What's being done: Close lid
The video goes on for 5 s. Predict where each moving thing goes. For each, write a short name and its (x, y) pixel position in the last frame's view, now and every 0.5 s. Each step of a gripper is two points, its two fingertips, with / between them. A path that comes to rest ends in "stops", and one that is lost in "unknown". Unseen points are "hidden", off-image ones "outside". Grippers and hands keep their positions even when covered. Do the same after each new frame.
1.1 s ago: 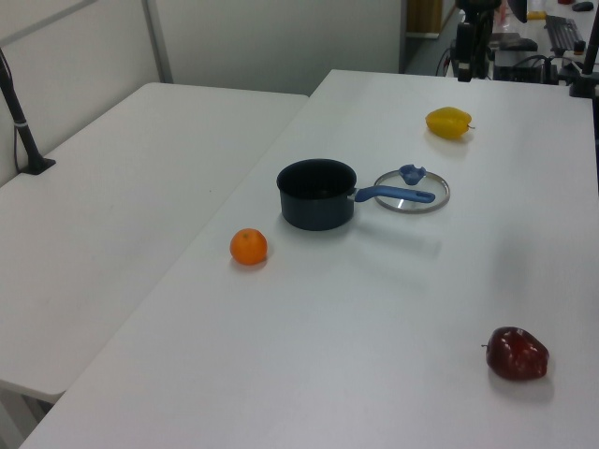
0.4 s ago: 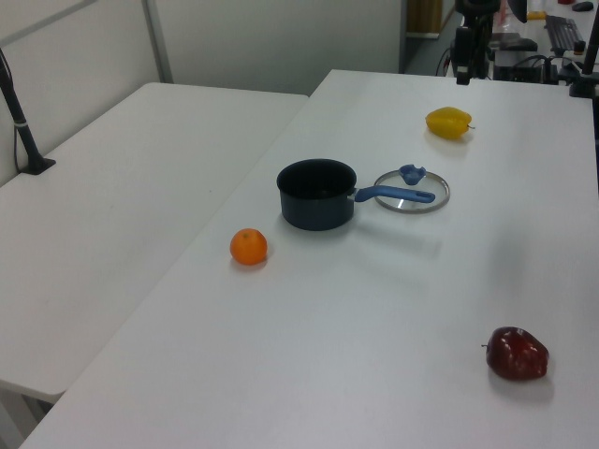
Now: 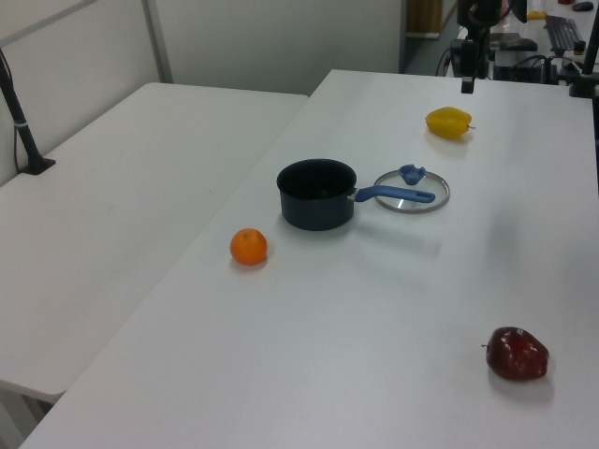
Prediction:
glass lid with blue knob: (412, 189) (412, 189) (412, 189) (412, 189) (409, 186) (403, 167) (391, 131) (358, 129) (336, 149) (321, 169) (319, 173)
gripper: (476, 75)/(466, 93) (456, 121)/(447, 139) (441, 148)/(432, 167) (423, 166)/(412, 185) (419, 173)/(412, 185) (412, 159)/(402, 170) (407, 105)/(395, 115) (368, 110)/(359, 122) (332, 135)/(323, 147) (329, 154)/(321, 167) (329, 155)/(321, 167)

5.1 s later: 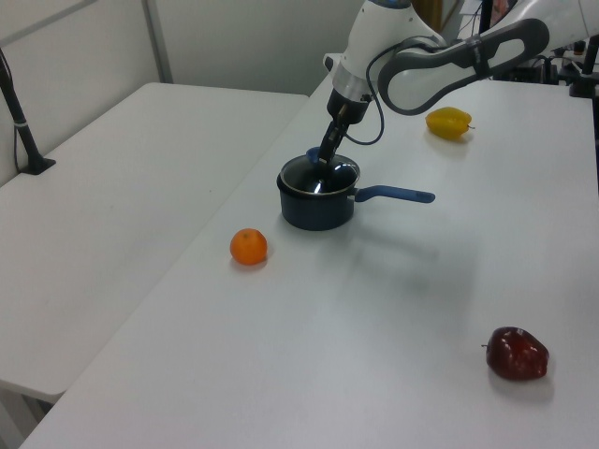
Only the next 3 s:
gripper: (329, 155)/(321, 168) (322, 158)/(314, 171) (322, 159)/(314, 172) (322, 160)/(314, 173) (327, 159)/(316, 178) (338, 151)/(326, 172) (408, 106)/(398, 127)

